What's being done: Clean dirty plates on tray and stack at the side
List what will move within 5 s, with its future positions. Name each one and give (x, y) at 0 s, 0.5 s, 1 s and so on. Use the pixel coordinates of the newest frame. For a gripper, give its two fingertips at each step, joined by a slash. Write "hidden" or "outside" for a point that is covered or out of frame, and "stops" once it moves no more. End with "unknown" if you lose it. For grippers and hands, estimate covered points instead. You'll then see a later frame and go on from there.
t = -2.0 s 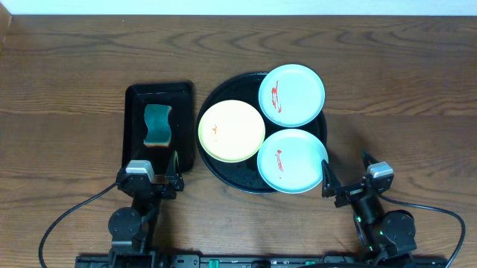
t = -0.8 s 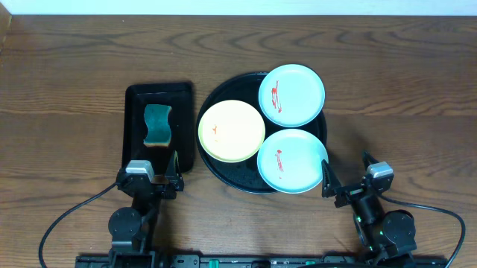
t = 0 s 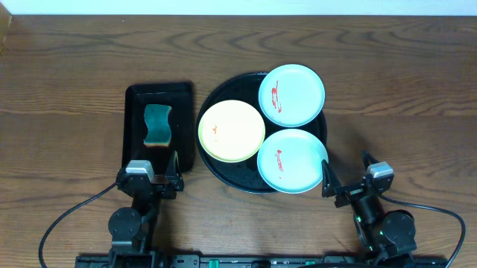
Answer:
robot's left gripper: (141, 152)/(174, 153) (141, 152)/(174, 153) (142, 146)/(175, 148) (139, 136)/(174, 136) (136, 132)/(173, 132) (137, 126)/(174, 126) (121, 128)/(158, 123) (109, 134)/(143, 125) (109, 133)/(144, 124) (114, 135)/(147, 127) (135, 127)/(160, 123)
robot's right gripper: (324, 161)/(360, 152) (324, 161)/(360, 152) (324, 163)/(360, 153) (334, 161)/(375, 151) (329, 145)/(370, 136) (306, 112)/(341, 105) (256, 109)/(276, 106) (252, 127)/(265, 128) (257, 128)/(265, 129) (261, 127)/(261, 127) (261, 127)/(261, 127)

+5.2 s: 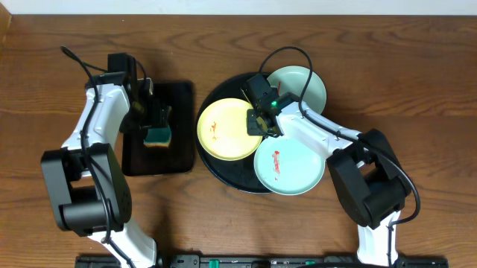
green and yellow sponge: (157, 125) (157, 125) (157, 125) (153, 126) (152, 126) (160, 125) (184, 123) (201, 123) (209, 125) (211, 126) (215, 125)
robot's left gripper: (139, 125)/(164, 123) (145, 125)/(166, 125) (152, 128)/(169, 128) (155, 131)/(157, 131) (146, 125)/(149, 125) (161, 126)/(164, 126) (188, 121)/(190, 120) (202, 120)/(204, 120) (205, 125)/(207, 125) (213, 129)/(215, 128) (209, 127)/(211, 127)

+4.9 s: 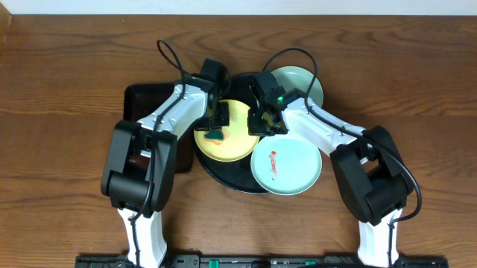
green and yellow sponge: (215, 125) (219, 122) (221, 123) (219, 127) (219, 131) (220, 134) (217, 122) (219, 130) (213, 124) (187, 105) (175, 100)
robot's left gripper: (215, 125)/(217, 125) (217, 140)/(219, 140) (211, 120)/(213, 120) (210, 139)/(212, 139) (212, 125)/(214, 125) (219, 142)/(221, 142) (217, 116)/(219, 116) (215, 139)/(218, 139) (214, 120)/(216, 120) (181, 104)/(184, 103) (171, 99)/(174, 98)

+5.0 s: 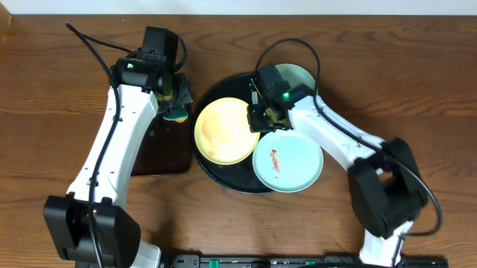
yellow plate: (227, 131) (236, 109) (244, 86) (249, 80) (248, 90) (258, 106) (312, 100) (348, 113) (366, 123) (362, 126) (362, 127)
robot's right gripper: (257, 122)/(257, 122) (268, 99)/(268, 99) (272, 88)/(272, 88) (275, 86)/(275, 86) (275, 88)/(275, 88) (283, 97)/(283, 97) (361, 98)/(361, 98) (414, 112)/(414, 112) (396, 132)/(396, 133) (376, 118)/(386, 124) (321, 137)/(332, 139)

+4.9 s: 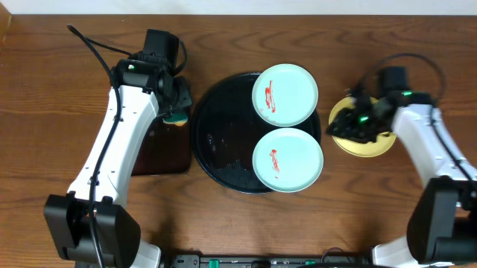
green and yellow sponge: (175, 103) (175, 103) (175, 103) (175, 103) (175, 105) (176, 114) (180, 120) (184, 128) (196, 141) (213, 151) (219, 156)
light blue plate with thin red smear: (288, 160) (286, 161) (274, 158) (246, 152) (241, 153) (241, 153) (241, 153) stops
robot's left gripper: (171, 103)/(174, 102) (171, 103)/(174, 102) (171, 103)/(174, 102) (171, 103)/(174, 102) (171, 103)/(174, 102) (173, 113)/(175, 113) (176, 118)/(178, 117) (180, 127)/(183, 126) (197, 135)/(199, 135) (215, 150)/(217, 150) (224, 153)/(226, 153)
robot's right gripper: (330, 130)/(340, 133) (313, 155)/(320, 155) (311, 159)/(311, 159) (273, 139)/(273, 139) (274, 151)/(274, 151) (273, 151)/(273, 151) (272, 150)/(272, 150) (272, 150)/(272, 150) stops

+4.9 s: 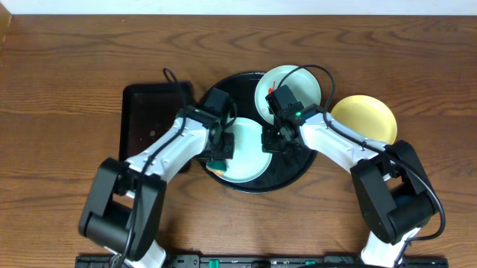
green and yellow sponge: (218, 157) (220, 152) (222, 145) (224, 138) (230, 149) (226, 147) (232, 158) (225, 142) (228, 147) (229, 149) (217, 146)
robot's left gripper: (220, 155)/(222, 155) (226, 133)/(228, 134) (234, 155)/(236, 155) (215, 131)/(217, 132) (234, 140)/(236, 141) (222, 129)/(224, 129) (239, 162)/(241, 163) (230, 140)/(232, 140) (217, 145)/(219, 145) (238, 146)/(240, 147) (209, 145)/(211, 146)

